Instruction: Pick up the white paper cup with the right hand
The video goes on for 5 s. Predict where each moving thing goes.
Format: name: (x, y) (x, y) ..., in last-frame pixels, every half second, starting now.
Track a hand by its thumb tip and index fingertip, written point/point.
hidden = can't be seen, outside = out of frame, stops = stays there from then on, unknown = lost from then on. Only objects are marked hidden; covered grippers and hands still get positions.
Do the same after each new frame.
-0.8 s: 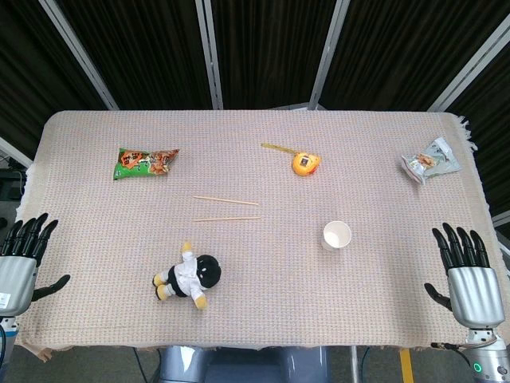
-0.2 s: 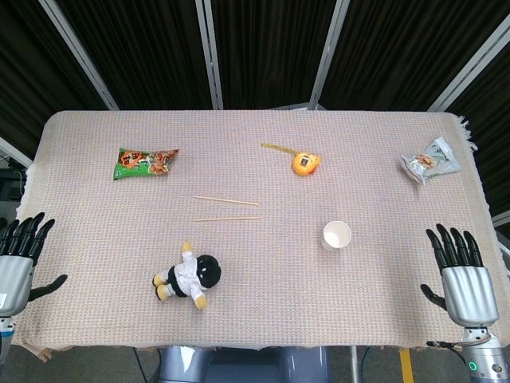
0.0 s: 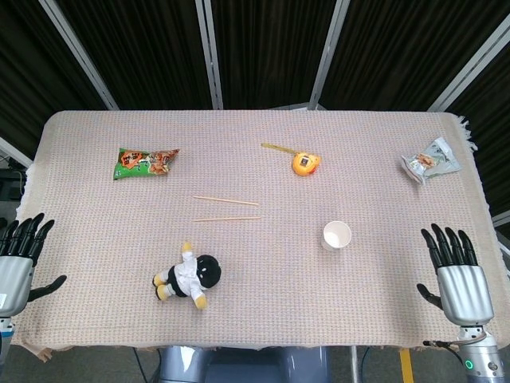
white paper cup: (336, 235) (336, 235) (336, 235) (336, 235) (333, 239) (334, 240) (352, 236) (370, 232) (374, 231) (371, 229) (356, 227)
right robot hand: (418, 285)/(422, 230) (389, 281)/(385, 226) (348, 266)/(341, 218) (338, 255)/(332, 216) (332, 247)/(329, 224) (333, 246)/(333, 227) (352, 239)/(354, 223) (372, 238)/(375, 217) (372, 241)/(374, 214) (368, 240)/(368, 216) (349, 238)/(353, 216)

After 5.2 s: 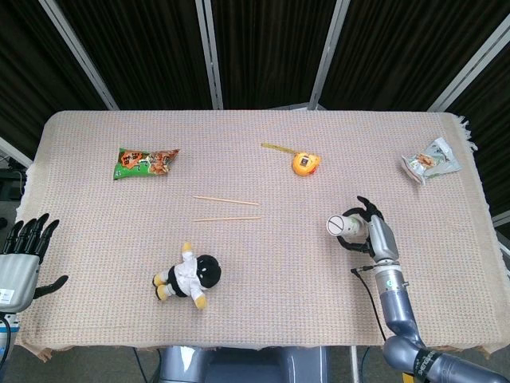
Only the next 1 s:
white paper cup: (347, 226) (352, 230) (361, 230)
right robot hand: (338, 237)/(343, 215) (343, 239)/(350, 219) (353, 243)/(365, 212)

